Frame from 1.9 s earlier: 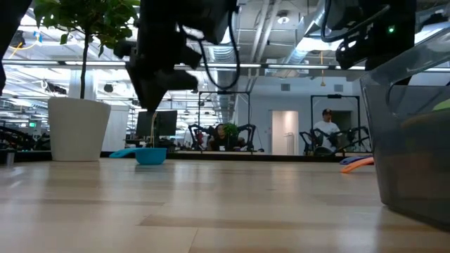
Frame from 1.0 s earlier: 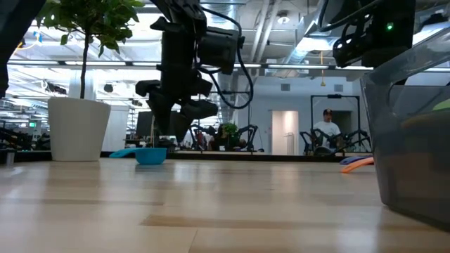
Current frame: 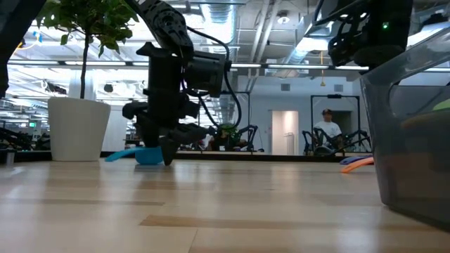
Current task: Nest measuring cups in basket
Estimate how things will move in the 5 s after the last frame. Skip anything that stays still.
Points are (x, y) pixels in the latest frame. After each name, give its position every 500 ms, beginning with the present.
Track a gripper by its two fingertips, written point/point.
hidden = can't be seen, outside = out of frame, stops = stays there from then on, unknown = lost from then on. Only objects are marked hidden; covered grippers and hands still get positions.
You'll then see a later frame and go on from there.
blue measuring cup: (143, 155) (147, 155) (156, 156) (195, 130) (275, 44) (294, 2) hidden hidden hidden hidden hidden
robot's left gripper: (153, 156)/(166, 164) (166, 165)/(166, 165) (173, 173)/(173, 173) (223, 141)/(223, 141) (310, 27)/(310, 27) outside outside outside outside outside outside
robot's right gripper: (376, 117)/(377, 116) (377, 117)/(378, 116) (382, 117)/(382, 116) (388, 117)/(388, 115) (421, 100)/(423, 98) (412, 84)/(416, 85) (400, 88)/(404, 91) (416, 70)/(416, 76) (443, 74)/(442, 79) (409, 45)/(410, 51) (398, 12)/(398, 20)

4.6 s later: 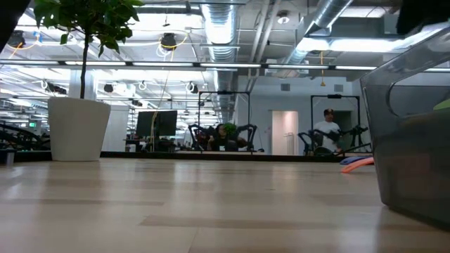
robot's left gripper: outside outside outside outside outside outside outside (147, 39)/(142, 35) (88, 23)/(88, 22) (69, 59)/(68, 58) (73, 60)/(73, 59)
robot's right gripper: (402, 34)/(403, 40) (397, 12)/(398, 20) (398, 13)/(399, 21) (394, 15)/(394, 22) (394, 14)/(394, 22) (395, 14)/(395, 21) (405, 7)/(405, 15) outside outside outside outside

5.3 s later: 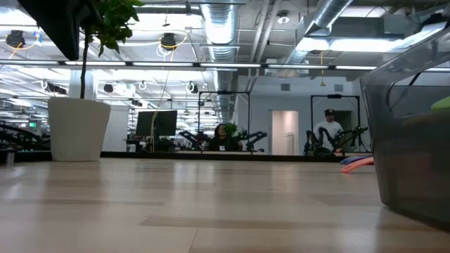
green measuring cup: (442, 105) (441, 105) (441, 105) (441, 106) (441, 109) (438, 110) (433, 115) stops
robot's left gripper: (74, 60)/(74, 59) (77, 59)/(77, 59) (80, 59)/(79, 59) (83, 58)/(82, 58) (86, 56)/(86, 55) (87, 55)/(86, 55) (88, 55)/(87, 54) (89, 54)/(88, 54) (96, 49)/(96, 48) (111, 57)/(111, 57) (148, 56)/(149, 55)
robot's right gripper: outside outside outside outside outside outside outside (439, 69)/(437, 70) (320, 6)/(321, 7) (367, 63)/(368, 63) (409, 111)/(411, 111)

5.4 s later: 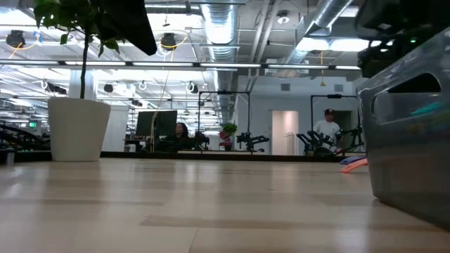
orange measuring cup: (366, 164) (366, 164) (366, 164) (360, 157) (360, 111) (368, 7) hidden hidden hidden (433, 76) (433, 92)
robot's right gripper: (401, 132)/(406, 132) (395, 141)/(411, 140) (405, 161)/(420, 160) (404, 169)/(413, 169) (381, 158)/(382, 159) (360, 32)/(360, 34) outside outside outside outside outside

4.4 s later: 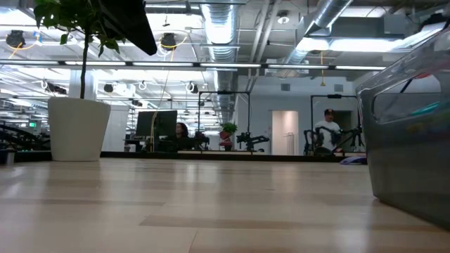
orange measuring cup: (433, 72) (433, 88) (433, 102) stops
robot's left gripper: (153, 54)/(154, 53) (154, 53)/(154, 53) (154, 53)/(154, 53) (153, 53)/(153, 53) (157, 53)/(157, 53) (167, 59)/(167, 59) (176, 67)/(177, 67) stops
robot's right gripper: outside outside outside outside outside (363, 67)/(366, 64) (325, 108)/(329, 108) (346, 119)/(349, 118) (350, 128)/(352, 127) (359, 128)/(361, 127) (369, 146)/(370, 143)

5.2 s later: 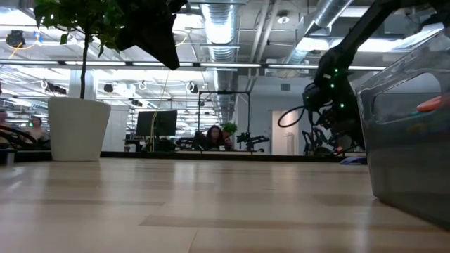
blue measuring cup: (430, 112) (430, 112) (430, 112) (427, 110) (425, 108) (425, 108) (425, 108) (425, 108) (417, 106) (406, 101) (401, 100)
orange measuring cup: (435, 104) (435, 104) (435, 104) (433, 100) (432, 98) (432, 98) (432, 98) (432, 98) (423, 95) (407, 89) (401, 87)
purple measuring cup: (359, 161) (359, 161) (361, 160) hidden hidden hidden hidden (348, 159) hidden hidden hidden
green measuring cup: (432, 117) (432, 117) (432, 117) (424, 116) (418, 116) (418, 116) (418, 116) (418, 116) (410, 114) (399, 110) (394, 108)
translucent gray basket: (409, 132) (409, 132) (409, 132) (407, 131) (406, 131) (406, 131) (406, 131) (406, 131) (400, 130) (391, 130) (387, 129)
robot's right gripper: (367, 149)/(370, 146) (364, 151)/(366, 150) (375, 156)/(376, 156) (361, 158)/(361, 158) (360, 142)/(360, 142) (363, 155)/(363, 155) (361, 156)/(362, 155) (360, 158)/(360, 157) (351, 159)/(352, 159) (350, 158)/(350, 158) (345, 150)/(344, 150)

